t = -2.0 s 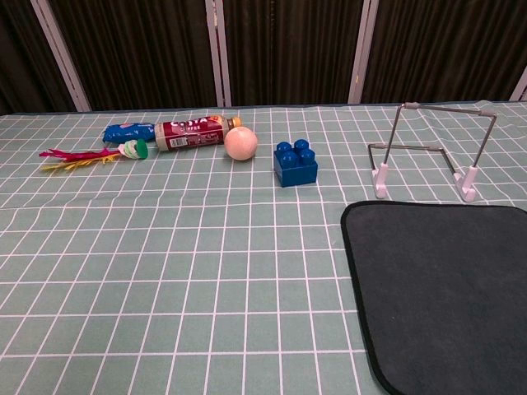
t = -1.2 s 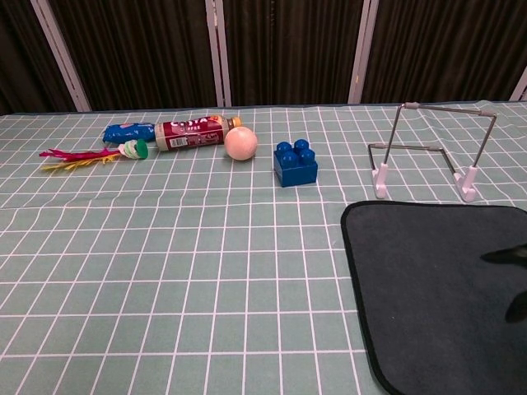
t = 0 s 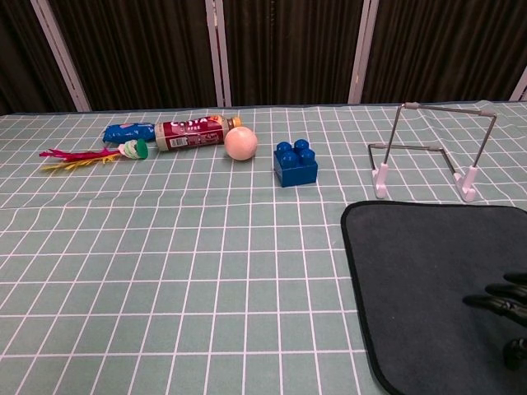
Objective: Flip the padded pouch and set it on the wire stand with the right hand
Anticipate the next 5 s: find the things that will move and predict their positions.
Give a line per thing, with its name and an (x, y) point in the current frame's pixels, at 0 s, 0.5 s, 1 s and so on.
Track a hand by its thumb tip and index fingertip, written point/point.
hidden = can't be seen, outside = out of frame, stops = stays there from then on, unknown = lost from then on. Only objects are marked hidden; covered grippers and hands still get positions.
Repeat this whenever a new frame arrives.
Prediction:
blue and grey padded pouch: (461, 296) (461, 296) (461, 296) (460, 296) (456, 284) (450, 257) (448, 248) (446, 243) (444, 240) stops
right robot hand: (525, 393)/(511, 366) (525, 393)/(516, 369) (525, 393)/(519, 366) (525, 379)/(521, 357) (521, 333)/(504, 312) (510, 262)/(478, 236) (488, 227)/(457, 207) (476, 216)/(449, 197) (468, 210)/(443, 192) (469, 208)/(446, 190) (474, 221)/(431, 176)

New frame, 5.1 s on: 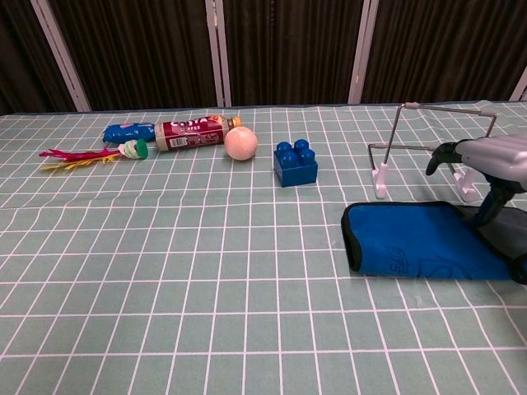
right robot hand: (475, 223)/(428, 174) (520, 249)/(443, 196) (525, 262)/(478, 221) (525, 270)/(488, 235) (525, 268)/(496, 242) (525, 258)/(502, 243) (525, 247)/(516, 236) (525, 243)/(525, 229) outside outside (483, 206)/(472, 146)

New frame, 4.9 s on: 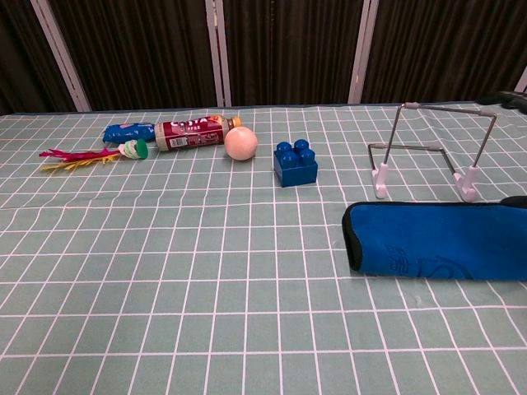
blue and grey padded pouch: (443, 240) (443, 240) (443, 240) (443, 240) (443, 240) (445, 240) (448, 240) (450, 240) (451, 238) (450, 222) (440, 183)
right robot hand: (501, 202)/(502, 136) (409, 221)/(350, 187) (403, 238)/(346, 215) (397, 252)/(345, 234) (394, 253)/(349, 241) (393, 249)/(353, 239) (393, 247)/(361, 237) (394, 245)/(367, 236) (397, 240)/(370, 229) (402, 204)/(377, 185) (438, 111)/(416, 72)

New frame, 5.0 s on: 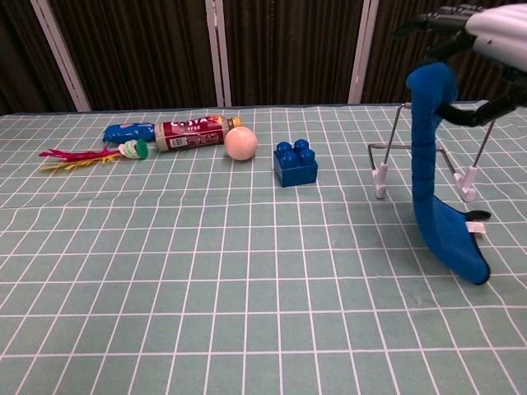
blue and grey padded pouch: (440, 183) (451, 117) (471, 118) (478, 125) (470, 115) (457, 106) (455, 105) (449, 101) (444, 108) (441, 124) (440, 146)
right robot hand: (438, 111)/(416, 72) (484, 40)/(469, 8) (520, 39)/(506, 0) (503, 57)/(495, 18) (488, 54)/(481, 15) (467, 45)/(460, 9) (464, 45)/(458, 8) (454, 42)/(449, 7) (438, 53)/(433, 20) (429, 67)/(429, 29) (426, 75)/(441, 16)

